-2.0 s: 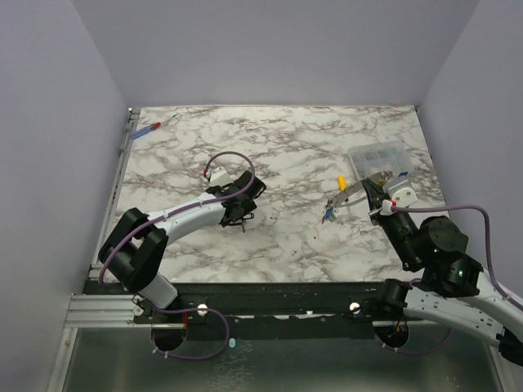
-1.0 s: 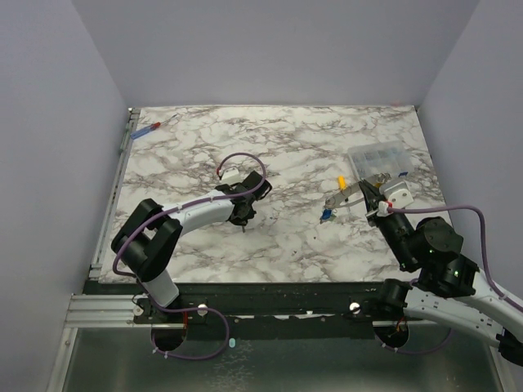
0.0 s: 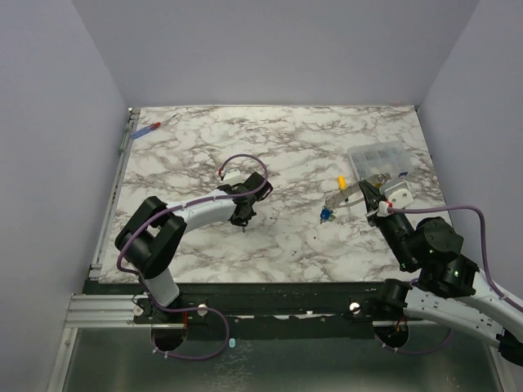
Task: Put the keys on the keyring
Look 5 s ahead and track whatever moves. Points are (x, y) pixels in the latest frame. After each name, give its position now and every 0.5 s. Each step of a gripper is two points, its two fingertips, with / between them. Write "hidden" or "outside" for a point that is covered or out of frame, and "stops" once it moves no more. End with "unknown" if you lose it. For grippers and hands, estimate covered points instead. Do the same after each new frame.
metal keyring holder with blue and green tagged keys: (355, 191) (348, 194) (331, 203) (304, 230) (298, 238) (293, 244) (292, 237) (288, 234) (284, 219) (271, 222) (267, 216)
small key with black tag: (244, 226) (242, 223) hidden (254, 190) (269, 196) (280, 201) (279, 201) (279, 203) (274, 197) (270, 194) hidden
robot's left gripper: (241, 216)/(241, 216) (246, 194)/(246, 194) (243, 182)/(243, 182) (253, 188)/(253, 188) (271, 199)/(271, 199) (278, 196)/(278, 196) (277, 195)/(277, 195) (276, 196)/(276, 196) (270, 191)/(270, 191) (265, 190)/(265, 190) (266, 196)/(266, 196)
robot's right gripper: (361, 180)/(361, 180) (356, 181)/(356, 181) (336, 191)/(336, 191) (307, 222)/(307, 222) (296, 238)/(296, 238) (294, 235)/(294, 235) (293, 228)/(293, 228) (290, 224)/(290, 224) (286, 209)/(286, 209) (268, 213)/(268, 213) (270, 203)/(270, 203)

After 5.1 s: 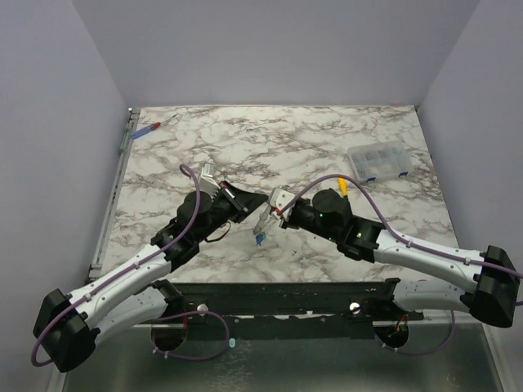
metal keyring holder with blue and green tagged keys: (266, 215) (267, 214) (273, 212) (278, 215) (282, 217) (295, 222) (303, 225) (302, 229) (303, 232) stops
small key with black tag: hidden hidden hidden (274, 203) (273, 212) hidden hidden (248, 234) stops
robot's left gripper: (267, 196)/(267, 196) (268, 198)/(268, 198) (271, 201)/(271, 201) (271, 206)/(271, 206) (267, 206)/(267, 206) (251, 225)/(270, 220) (235, 235)/(249, 231) (233, 234)/(243, 230) stops
robot's right gripper: (271, 203)/(271, 203) (273, 200)/(273, 200) (277, 200)/(277, 200) (284, 199)/(284, 199) (288, 204)/(288, 204) (297, 210)/(297, 210) (305, 213)/(305, 213) (305, 218)/(305, 218) (306, 221)/(306, 221) stops

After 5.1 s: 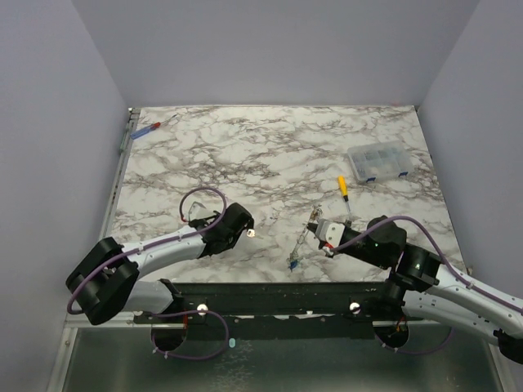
metal keyring holder with blue and green tagged keys: (304, 234) (304, 234) (304, 234) (304, 234) (301, 237) (295, 236) (282, 233) (272, 228) (268, 224) stops
small key with black tag: (248, 234) (249, 234) (250, 234) (251, 234) (252, 227) (250, 218) (250, 208) (254, 201) (261, 200) (264, 202) (266, 204)
robot's left gripper: (236, 234)/(240, 228) (239, 233)/(243, 227) (244, 231)/(246, 227) (246, 230)/(246, 230) (244, 225)/(244, 225) (246, 215)/(246, 215) (244, 203)/(244, 203) (249, 195)/(249, 195) (256, 193)/(256, 193) (259, 195)/(259, 195) (261, 197)/(261, 197)
robot's right gripper: (307, 224)/(307, 224) (308, 225)/(308, 225) (308, 225)/(308, 225) (308, 225)/(308, 225) (305, 228)/(305, 228) (297, 228)/(297, 228) (280, 221)/(280, 221) (272, 219)/(272, 219) (269, 213)/(269, 213) (268, 210)/(268, 210) (270, 208)/(270, 208)

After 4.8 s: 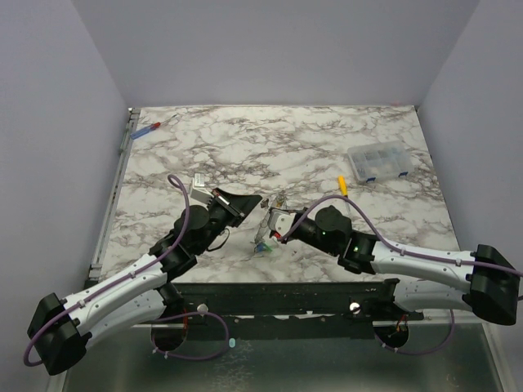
metal keyring holder with blue and green tagged keys: (269, 220) (269, 219) (269, 219) (269, 219) (270, 219) (270, 219) (271, 219) (272, 220) (269, 229) (260, 246) (262, 238)
small key with black tag: (264, 203) (267, 204) (268, 204) (269, 203) (270, 202) (270, 202) (269, 206) (262, 212) (259, 210) (265, 210) (268, 214)
robot's left gripper: (260, 196)/(260, 196) (263, 198)/(263, 198) (264, 199)/(264, 199) (265, 200)/(265, 200) (265, 201)/(265, 201) (265, 202)/(265, 202) (264, 203)/(264, 203) (259, 205)/(259, 205) (253, 201)/(253, 201) (260, 198)/(260, 198) (267, 205)/(267, 205)
robot's right gripper: (270, 209)/(270, 209) (270, 207)/(270, 207) (271, 206)/(271, 206) (271, 207)/(271, 207) (272, 206)/(272, 206) (273, 207)/(273, 207) (273, 207)/(273, 207) (273, 206)/(273, 206) (274, 220)/(274, 220) (261, 238)/(261, 238) (260, 230)/(260, 230)

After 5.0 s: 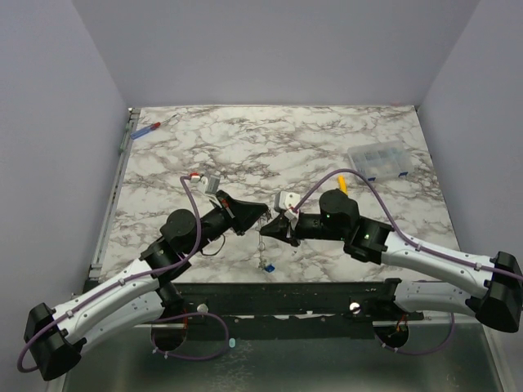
metal keyring holder with blue and green tagged keys: (262, 238) (262, 229) (265, 223) (277, 214) (322, 197) (350, 194) (364, 198) (364, 201) (361, 201) (358, 202) (349, 201)
small key with black tag: (268, 214) hidden (277, 230) hidden (279, 206) hidden hidden hidden hidden (329, 222) (318, 216)
robot's left gripper: (267, 205)/(267, 205) (268, 207)/(268, 207) (265, 205)/(265, 205) (245, 199)/(258, 200) (250, 200)/(269, 200) (277, 202)/(297, 211) (276, 200)/(288, 208) (277, 201)/(282, 204) (279, 201)/(279, 201) (284, 194)/(284, 194) (257, 213)/(259, 213)
robot's right gripper: (260, 231)/(260, 231) (262, 219)/(262, 219) (265, 214)/(265, 214) (278, 200)/(278, 200) (339, 182)/(339, 182) (364, 182)/(364, 182) (374, 186)/(374, 186) (375, 187)/(375, 187) (375, 187)/(375, 187) (372, 188)/(372, 188) (364, 189)/(364, 189)

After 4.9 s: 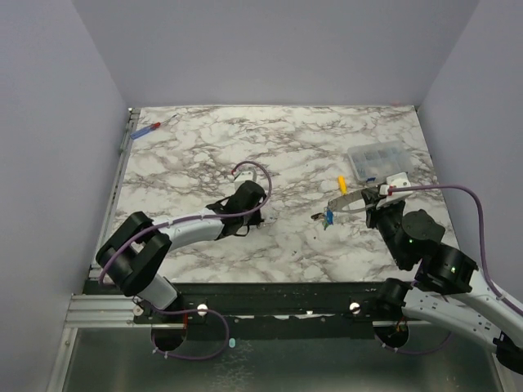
metal keyring holder with blue and green tagged keys: (349, 200) (347, 202) (343, 203) (342, 203) (343, 203) (342, 203) stops
robot's left gripper: (259, 214)/(260, 214) (241, 214)/(261, 212) (259, 221)/(269, 225) (257, 220)/(263, 223) (261, 222)/(261, 222) (267, 219)/(267, 219) (260, 217)/(270, 223) (260, 219)/(266, 222) stops
robot's right gripper: (365, 189)/(365, 189) (359, 190)/(359, 190) (357, 190)/(357, 190) (357, 191)/(357, 191) (357, 191)/(357, 191) (356, 191)/(356, 191) stops

